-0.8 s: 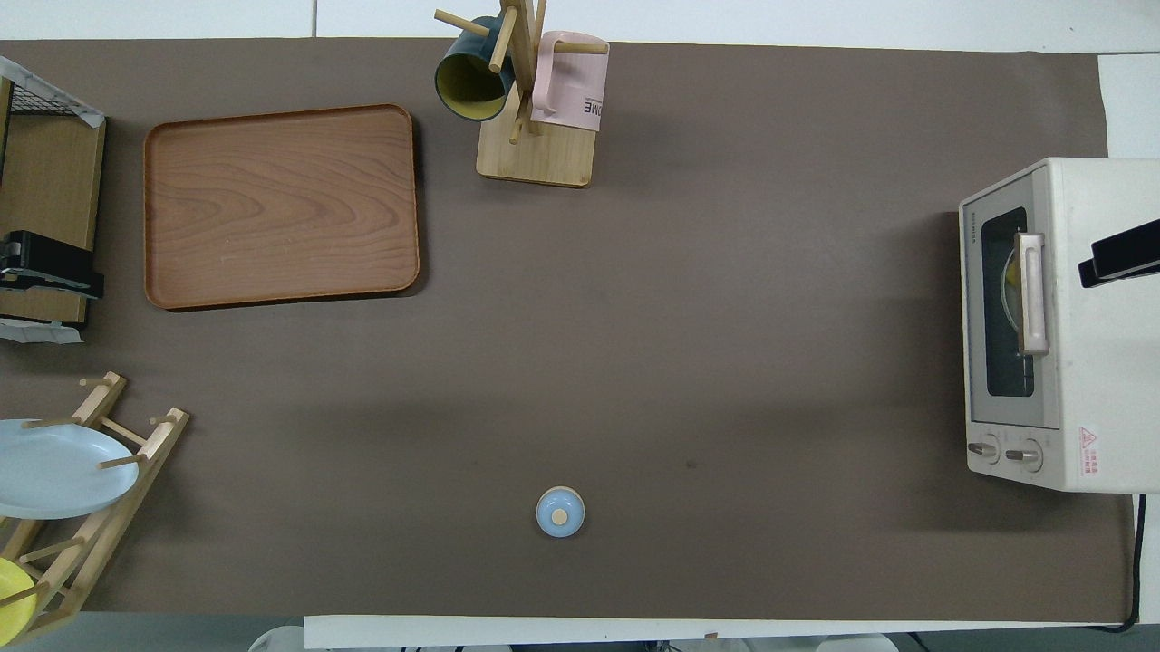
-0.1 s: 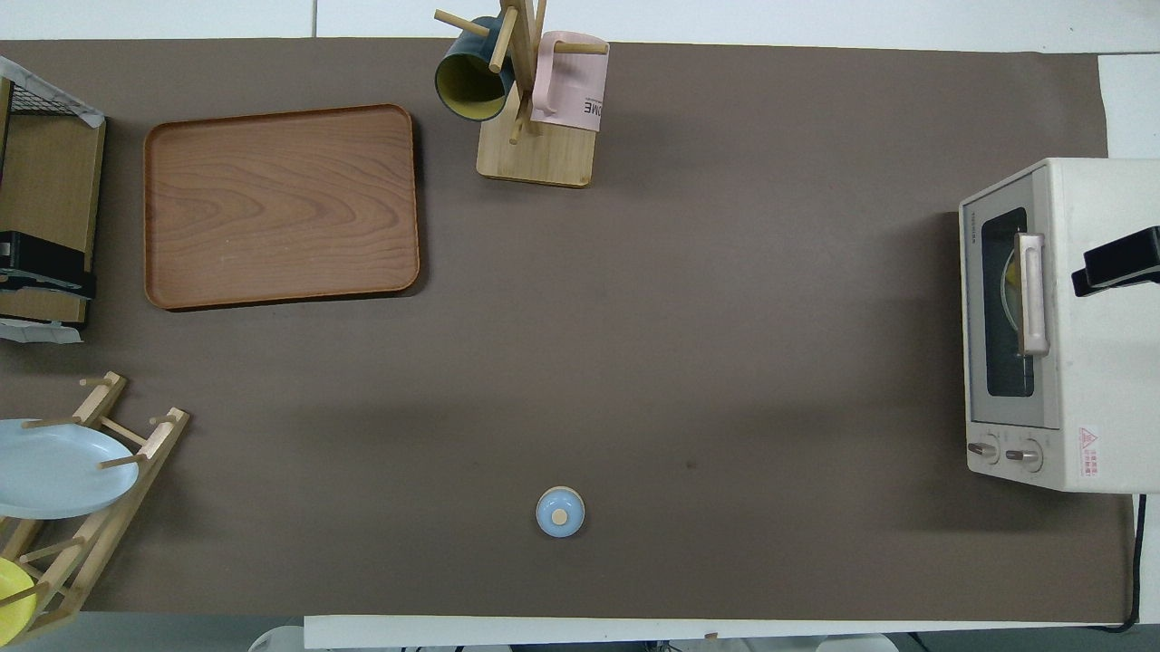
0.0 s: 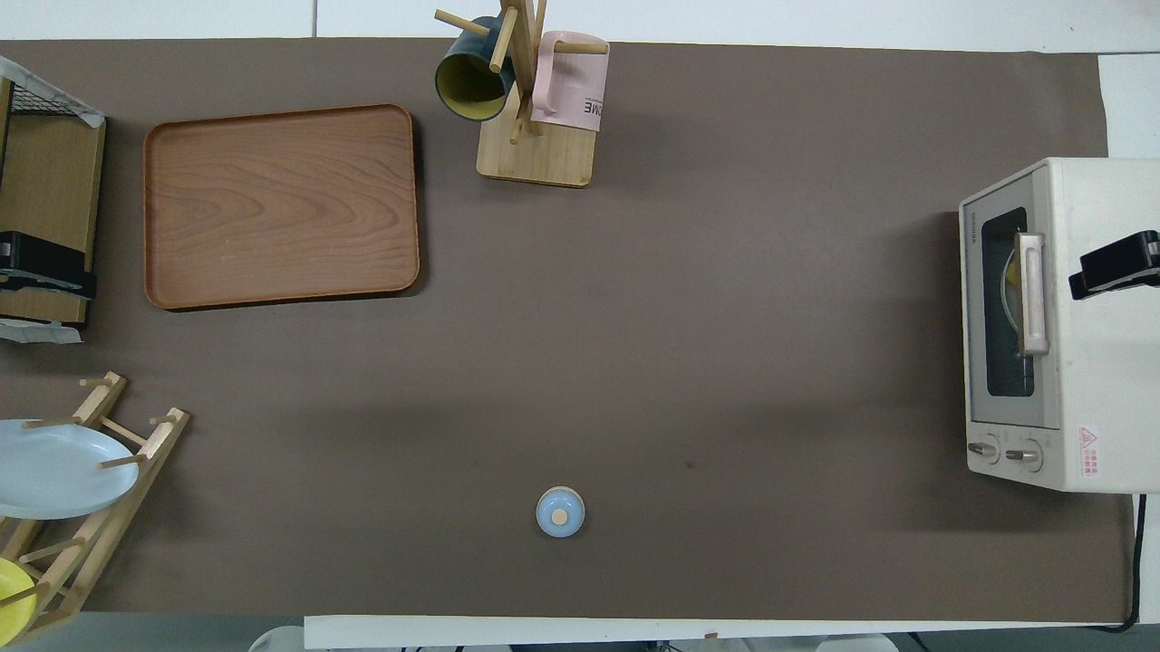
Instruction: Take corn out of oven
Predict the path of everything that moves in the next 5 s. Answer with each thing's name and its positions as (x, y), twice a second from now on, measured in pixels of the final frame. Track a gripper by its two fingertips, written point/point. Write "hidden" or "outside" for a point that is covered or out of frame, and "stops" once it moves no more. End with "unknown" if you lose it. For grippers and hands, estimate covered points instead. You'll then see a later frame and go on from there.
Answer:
toaster oven door: (1008, 302) (1008, 302) (1006, 302) (978, 303) (928, 307) (908, 312) stops
light green plate: (1022, 292) (1022, 292) (1022, 292) (1022, 292) hidden (1022, 292) (1022, 292) hidden (1002, 286) hidden (665, 290)
yellow corn cob: (1015, 299) (1015, 299) (1015, 299) hidden hidden (1015, 299) (1015, 299) hidden (988, 290) hidden (696, 283)
robot's right gripper: outside/(1081, 289) (1064, 270)/(1053, 271) (1029, 286)/(1029, 286) (977, 284)/(976, 284) (850, 267)/(849, 267) (799, 246)/(789, 246) (941, 283)/(887, 280) (950, 304)/(902, 303) (948, 309)/(921, 314) (901, 296)/(899, 297) (634, 295)/(633, 295)

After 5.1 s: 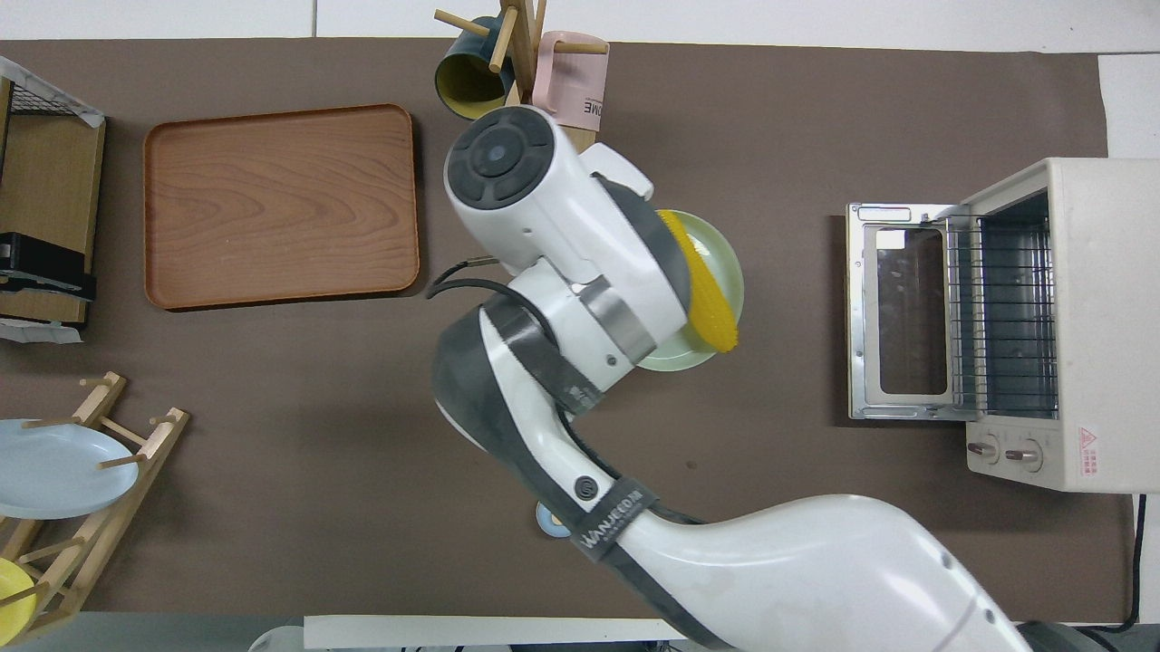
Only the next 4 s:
toaster oven door: (908, 312) (908, 312) (908, 312) (908, 312) (908, 312) (908, 312) hidden hidden (1008, 302)
light green plate: (665, 290) (558, 319) stops
yellow corn cob: (696, 283) (578, 313) (544, 331) (544, 331) (545, 331) (529, 316) (386, 244) (287, 191) (294, 188)
robot's left gripper: (80, 286)/outside (80, 286)/outside (95, 288)/outside (413, 285)/(339, 313) (559, 291)/(506, 327) (550, 289)/(518, 310) (391, 225)/(350, 232) (316, 176)/(265, 174) (163, 163)/(77, 167)
robot's right gripper: (603, 296)/(601, 296) (501, 316)/(495, 315) (554, 279)/(502, 274) (792, 266)/(740, 267) (812, 307)/(808, 307) (841, 309)/(838, 310) (862, 293)/(859, 294) (1003, 267)/(995, 271) (1099, 262)/(1023, 271)

